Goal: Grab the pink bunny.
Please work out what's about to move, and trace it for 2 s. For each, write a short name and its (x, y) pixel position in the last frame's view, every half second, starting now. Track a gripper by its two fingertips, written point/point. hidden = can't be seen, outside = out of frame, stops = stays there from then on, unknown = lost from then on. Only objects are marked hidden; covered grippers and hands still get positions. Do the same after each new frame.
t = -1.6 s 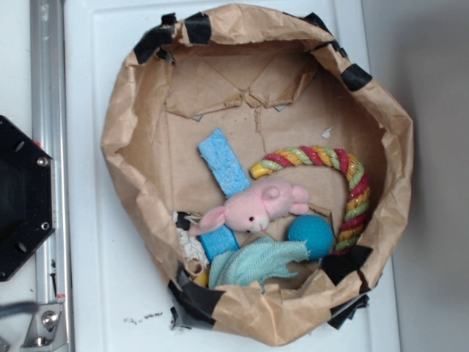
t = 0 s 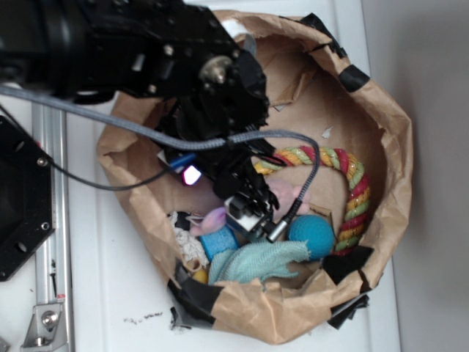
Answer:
pink plush bunny: (254, 206) (262, 213) (263, 166) (264, 119) (264, 91)
teal rubber ball: (310, 237) (312, 245) (309, 235) (305, 226) (303, 221)
multicolored rope: (331, 183) (336, 179) (337, 176) (338, 174) (339, 173)
robot's right gripper: (201, 186)/(252, 229) (254, 202)/(298, 244) (252, 172)/(278, 208) (255, 98)/(272, 145) (263, 94)/(280, 151)

